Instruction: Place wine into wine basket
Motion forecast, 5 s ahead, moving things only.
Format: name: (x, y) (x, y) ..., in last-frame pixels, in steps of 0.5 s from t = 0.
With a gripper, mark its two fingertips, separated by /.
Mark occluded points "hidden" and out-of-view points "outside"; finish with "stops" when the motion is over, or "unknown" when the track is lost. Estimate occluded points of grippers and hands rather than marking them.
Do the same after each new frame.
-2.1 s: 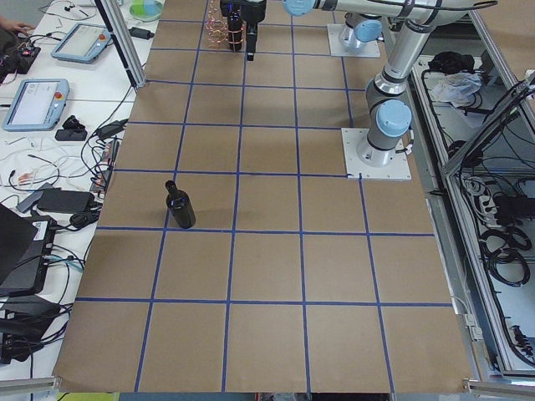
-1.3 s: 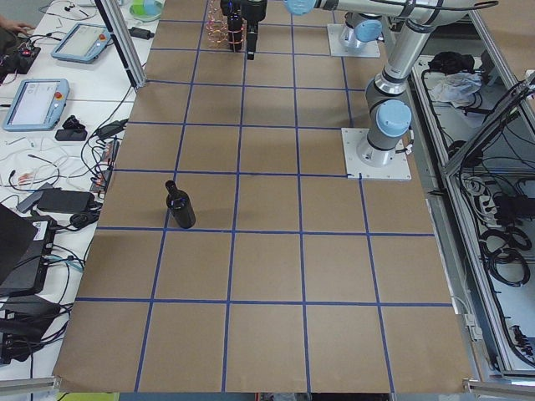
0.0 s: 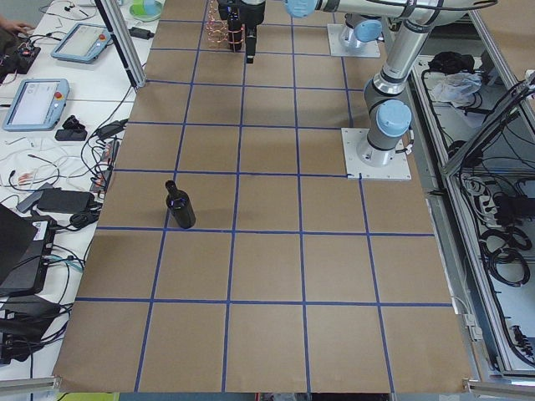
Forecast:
dark wine bottle: (181, 206) (181, 206) (181, 206) (181, 206) (181, 206) (181, 206) (181, 206) (181, 206) (180, 204) (179, 202) (180, 191)
robot's left gripper: (250, 64)/(249, 47) (240, 90)/(235, 71) (223, 132)/(222, 111) (201, 166)/(203, 142) (183, 190)/(188, 166) (174, 199)/(179, 175) (170, 200)/(176, 176) (168, 202)/(173, 179) (169, 199)/(172, 184) (169, 196)/(171, 187) (168, 183)/(170, 175)

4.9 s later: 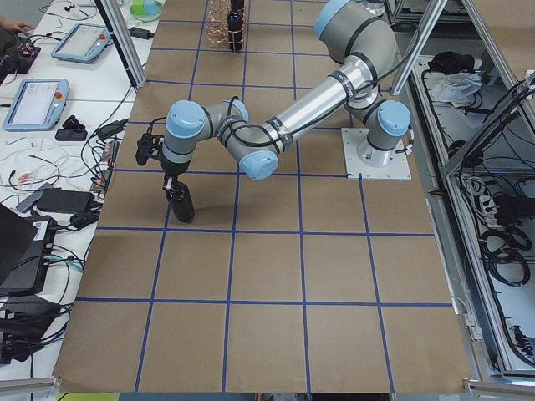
dark wine bottle: (179, 200) (183, 162) (200, 134) (219, 108) (236, 84) (238, 84) (241, 85) (243, 86) stops
robot's left gripper: (168, 189)/(170, 181) (172, 151)/(173, 142) (188, 111)/(188, 103) (210, 76)/(211, 69) (228, 71)/(228, 65) (232, 71)/(232, 65) (233, 72)/(234, 66) (235, 73)/(236, 68) (236, 75)/(238, 64) (243, 71)/(244, 55) (238, 57)/(240, 40)

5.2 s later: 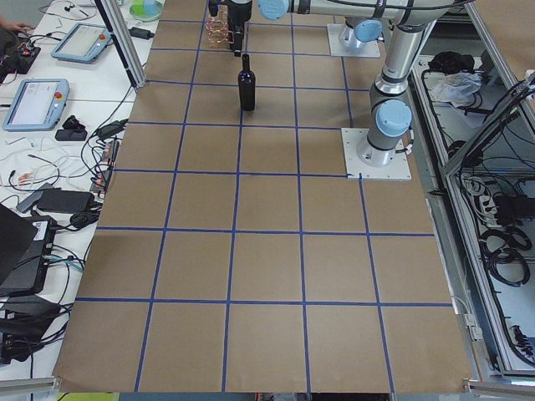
dark wine bottle: (247, 87) (247, 87) (247, 87) (247, 87) (247, 87) (247, 87) (247, 87) (247, 87) (247, 77) (247, 67) (247, 57)
robot's left gripper: (237, 57)/(238, 40) (242, 58)/(242, 40) (242, 67)/(241, 49) (243, 78)/(242, 59) (244, 81)/(244, 63) stops
robot's right gripper: outside outside (247, 8)/outside (244, 35)/(248, 22) (245, 56)/(250, 43) (249, 76)/(253, 61) (247, 77)/(251, 62) (247, 75)/(250, 63) (245, 73)/(247, 68) (244, 71)/(245, 66) (246, 36)/(248, 32)

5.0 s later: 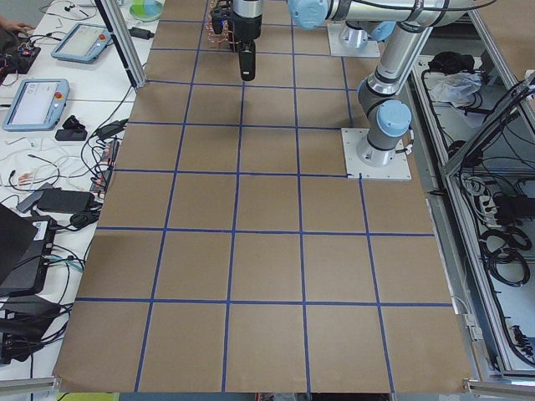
dark wine bottle: (247, 56) (242, 40) (237, 24) (233, 8) (233, 11) (234, 15) (235, 19) stops
robot's left gripper: (246, 79)/(246, 62) (249, 63)/(248, 46) (257, 57)/(256, 40) (254, 58)/(254, 42) stops
robot's right gripper: (247, 34)/(248, 29) outside outside outside outside outside outside outside outside outside outside

